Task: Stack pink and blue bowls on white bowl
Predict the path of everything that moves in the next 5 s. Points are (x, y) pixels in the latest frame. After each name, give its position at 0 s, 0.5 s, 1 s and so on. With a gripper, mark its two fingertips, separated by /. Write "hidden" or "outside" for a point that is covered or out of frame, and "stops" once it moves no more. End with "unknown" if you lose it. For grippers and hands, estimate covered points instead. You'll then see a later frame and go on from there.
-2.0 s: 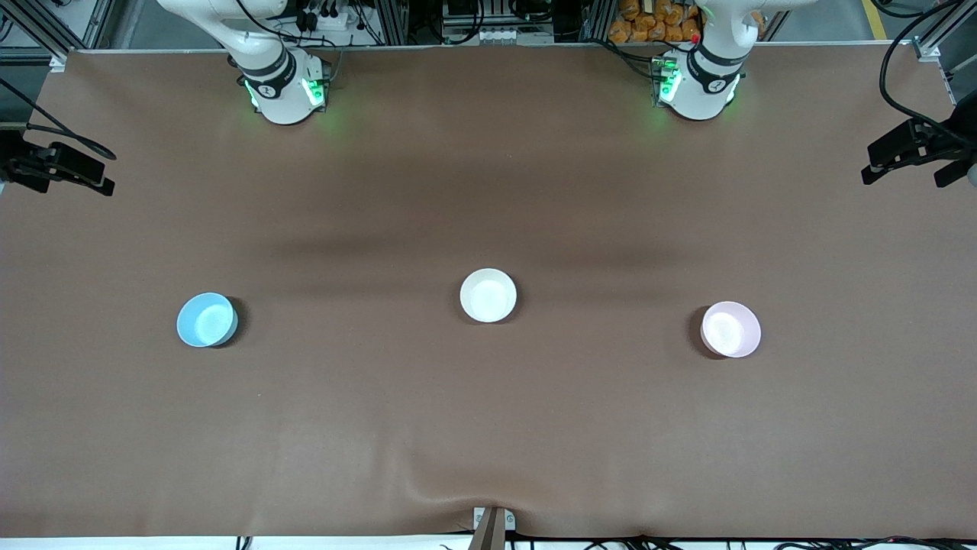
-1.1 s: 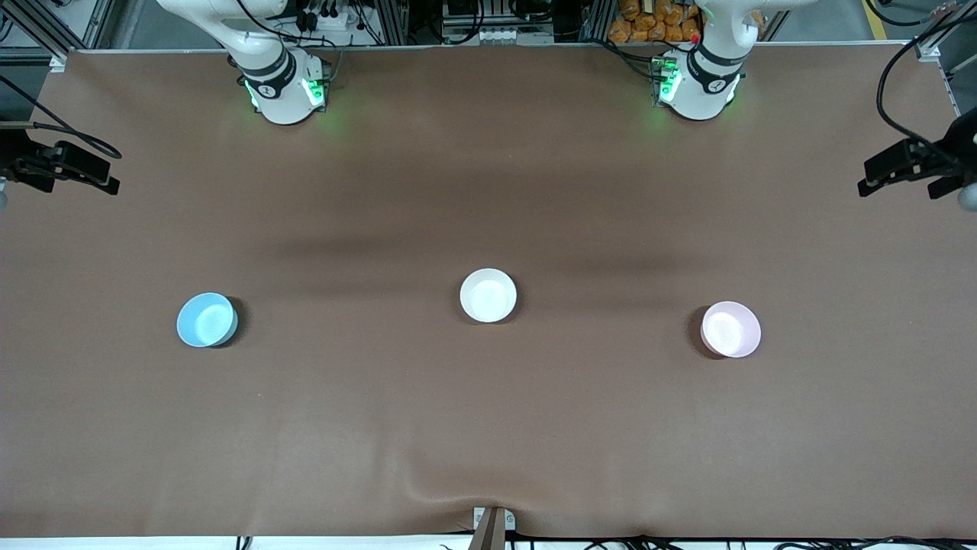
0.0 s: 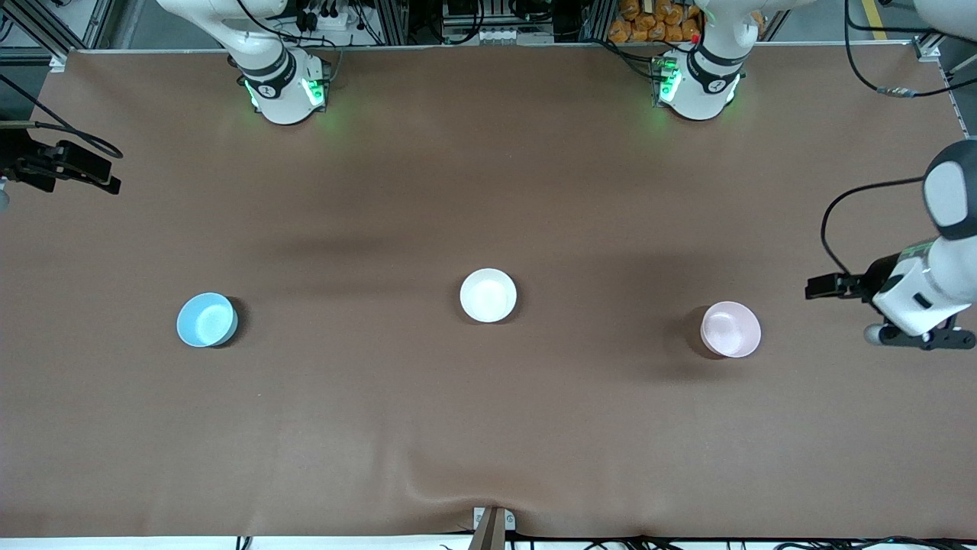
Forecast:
pink bowl: (730, 328) (730, 328) (730, 328) (730, 328) (724, 328) (713, 328) (668, 327) (583, 317) (518, 304) (487, 298) (488, 297)
robot's left gripper: (811, 295)/(862, 298) (778, 321)/(824, 325) (751, 328)/(787, 331) (746, 330)/(767, 332) (756, 331)/(757, 331) (745, 331)/(746, 331) (701, 330)/(702, 330) (611, 317)/(611, 317) (537, 296)/(538, 296) (514, 297)/(515, 297) (511, 294)/(512, 294)
robot's right gripper: (56, 186)/(116, 188) (56, 186)/(116, 188) (57, 186)/(117, 188) (51, 187)/(111, 189) (44, 193)/(105, 196) (50, 197)/(111, 200) (53, 207)/(112, 211) (74, 243)/(129, 247) (114, 278)/(163, 282) (128, 305)/(173, 310) (135, 316)/(175, 320)

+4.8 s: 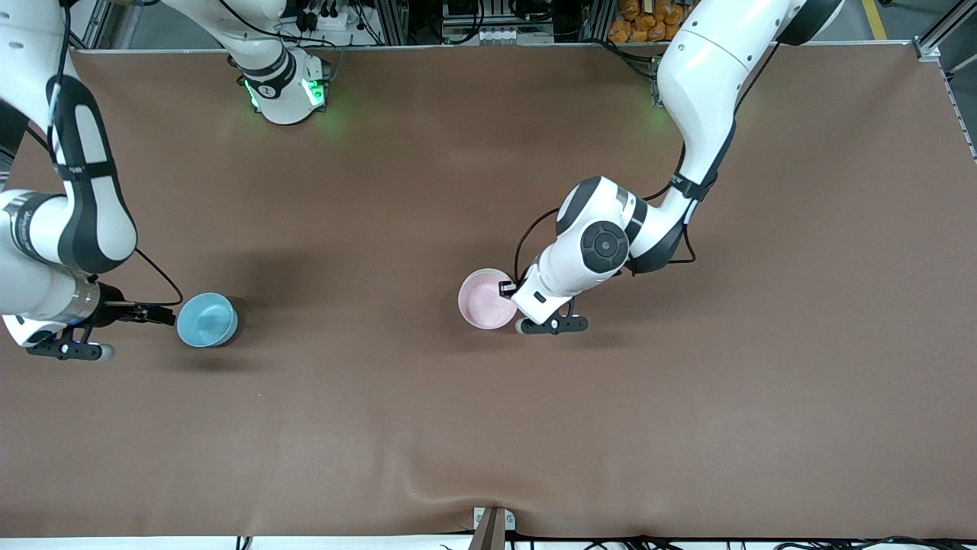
blue bowl: (208, 321) (208, 321) (208, 321) (204, 324) (187, 320) (224, 300) (332, 287) (418, 276) (479, 272) (490, 280) (491, 289)
robot's left gripper: (515, 298)/(516, 298) (513, 289)/(514, 289) (516, 291)/(517, 291) (507, 293)/(526, 292) (534, 318)/(576, 315) (625, 338)/(672, 331) (736, 329)/(787, 324) (805, 234)/(866, 230) (842, 185)/(910, 184) stops
robot's right gripper: (127, 316)/(170, 320) (155, 317)/(194, 320) (179, 317)/(197, 319) (182, 322)/(183, 322) (161, 321)/(162, 321) (200, 302)/(201, 302) (308, 287)/(310, 287) (413, 264)/(414, 264) (457, 268)/(458, 268) (469, 273)/(470, 273) (463, 278)/(474, 281)

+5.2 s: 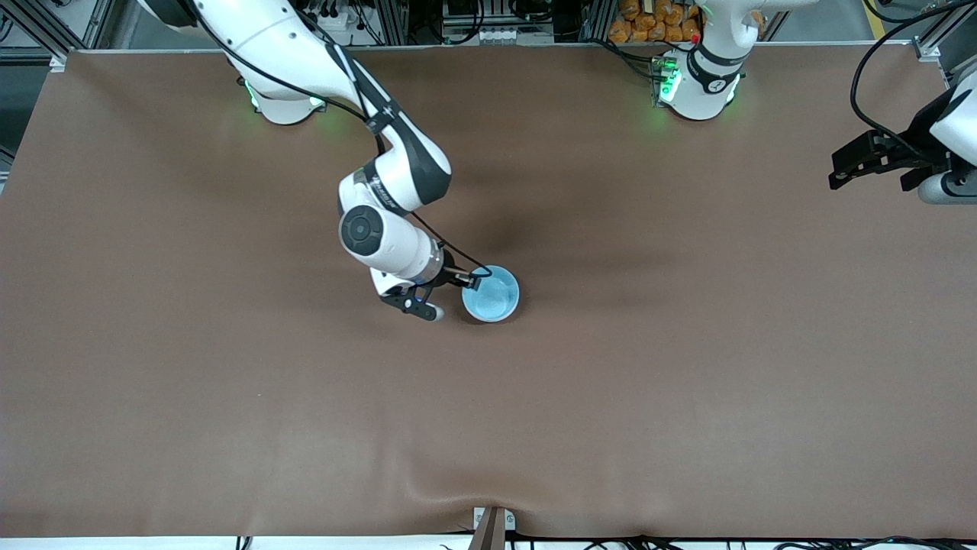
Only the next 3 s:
robot's right gripper: (453, 277)/(474, 285) (341, 287)/(381, 298) (223, 286)/(268, 291) (76, 244)/(125, 244) (44, 207)/(101, 208) (63, 204)/(120, 205) (52, 202)/(109, 203)

